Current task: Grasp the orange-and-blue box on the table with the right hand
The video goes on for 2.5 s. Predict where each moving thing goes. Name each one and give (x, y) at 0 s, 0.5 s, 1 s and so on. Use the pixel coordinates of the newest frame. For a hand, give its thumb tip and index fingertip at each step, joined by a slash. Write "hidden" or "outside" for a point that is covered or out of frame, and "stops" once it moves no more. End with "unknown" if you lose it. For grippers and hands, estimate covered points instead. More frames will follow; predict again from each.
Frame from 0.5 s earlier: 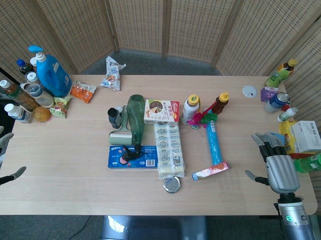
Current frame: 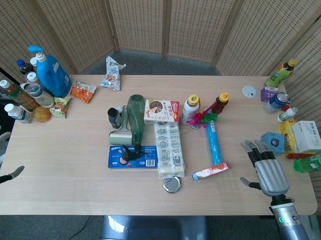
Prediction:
orange-and-blue box: (211, 171) (211, 171) (211, 171) (211, 174) (214, 172) (214, 163)
right robot hand: (240, 178)/(242, 143) (224, 187)/(215, 155) (212, 183)/(198, 155) (211, 179)/(204, 164) (214, 177)/(209, 161) (217, 172)/(210, 152)

